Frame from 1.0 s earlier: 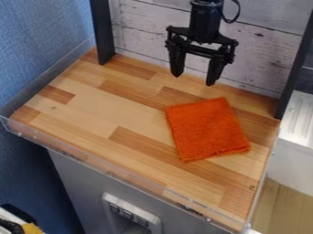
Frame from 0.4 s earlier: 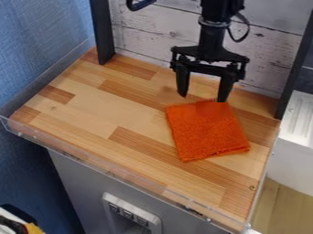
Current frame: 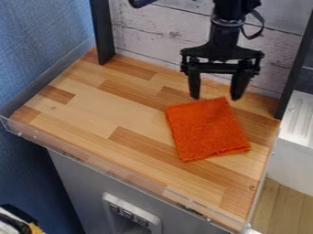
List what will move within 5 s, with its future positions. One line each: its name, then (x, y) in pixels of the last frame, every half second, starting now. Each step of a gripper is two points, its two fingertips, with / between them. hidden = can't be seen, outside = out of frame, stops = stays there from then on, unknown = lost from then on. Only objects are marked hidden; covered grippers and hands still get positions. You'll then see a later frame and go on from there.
orange cloth: (206, 129) (206, 129) (206, 129) (206, 129) (206, 128) (206, 127) (203, 123) (192, 118) (177, 115) (162, 113) (150, 116)
black robot gripper: (195, 99)/(235, 100) (214, 108)/(247, 107) (226, 122)/(236, 122) (224, 139)/(231, 139) (218, 146)/(224, 145) (214, 147)/(221, 147) (207, 142)/(214, 142) (187, 138)/(194, 138) (167, 133)/(174, 135) (151, 132)/(158, 133) (139, 135)/(146, 136)

